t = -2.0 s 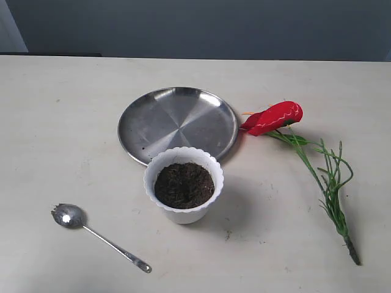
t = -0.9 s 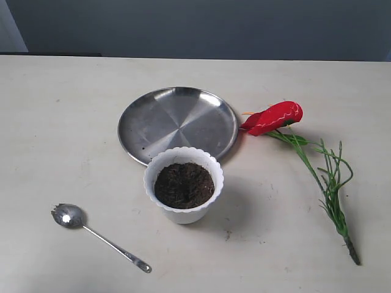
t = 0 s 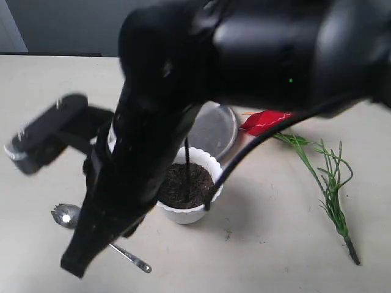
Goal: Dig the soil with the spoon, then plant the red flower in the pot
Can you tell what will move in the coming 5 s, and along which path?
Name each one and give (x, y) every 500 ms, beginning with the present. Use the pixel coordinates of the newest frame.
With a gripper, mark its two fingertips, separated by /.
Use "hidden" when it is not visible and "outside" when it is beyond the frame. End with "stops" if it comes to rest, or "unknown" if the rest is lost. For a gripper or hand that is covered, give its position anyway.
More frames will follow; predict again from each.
metal spoon: (98, 236) (98, 236) (98, 236) (98, 236) (98, 236) (98, 236) (98, 240) (102, 238) (102, 224) (101, 167) (98, 127)
robot's right gripper: (98, 230)/(108, 214) (111, 256)/(118, 242) (111, 261)/(128, 232) (117, 261)/(132, 233) (113, 247)/(129, 219) (110, 266)/(126, 236) (117, 258)/(122, 248) (128, 254)/(129, 250) (128, 244)/(129, 239) (123, 198)/(126, 193) (154, 87)/(154, 82)

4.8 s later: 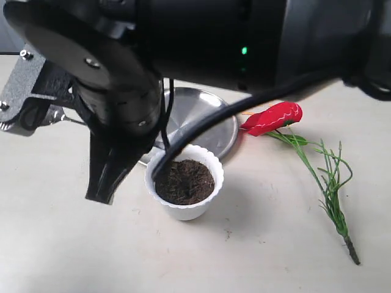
metal spoon: (98, 127) hidden hidden (223, 141) (235, 158) (225, 155) (239, 151) (247, 156) (239, 150) (227, 92) (197, 96)
robot's right gripper: (133, 145)/(134, 140) (179, 63)/(180, 57) (250, 45)/(250, 40) (259, 128)/(257, 123) (263, 143)/(260, 139) (251, 143)/(249, 140) (260, 150)/(258, 146) (268, 139)/(267, 135) (281, 152)/(279, 148) (262, 111)/(264, 107) (220, 113)/(222, 110)

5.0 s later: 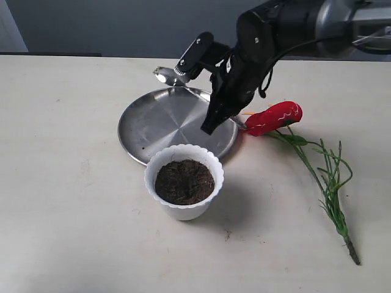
metal spoon: (197, 96) (192, 129) (194, 132) stops
red flower with green stems: (305, 160) (305, 160) (305, 160) (305, 160) (305, 160) (305, 160) (302, 165) (303, 163) (309, 103) (266, 66) (206, 73)
robot's right gripper: (220, 113)/(222, 110) (210, 133)/(214, 127) (213, 127)/(222, 117) (283, 115)/(297, 104) (284, 129)/(302, 115) (283, 150)/(310, 131) (282, 166)/(309, 153) (296, 163)/(298, 162) (294, 86)/(295, 86) (259, 33)/(260, 33) (199, 29)/(200, 28)

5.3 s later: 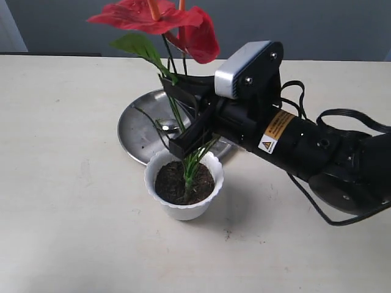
red flower with green stems: (172, 79) (170, 84) (169, 86) (163, 87) (154, 89) (162, 86) (169, 88) stops
robot's right gripper: (168, 83)/(169, 82) (161, 99)/(162, 98) (161, 106)/(162, 105) (159, 108)/(160, 107) (158, 147)/(176, 129) (163, 145)/(189, 122) (170, 137)/(197, 115) (200, 106)/(227, 90) (272, 115)/(277, 112) (306, 119)/(310, 117) outside

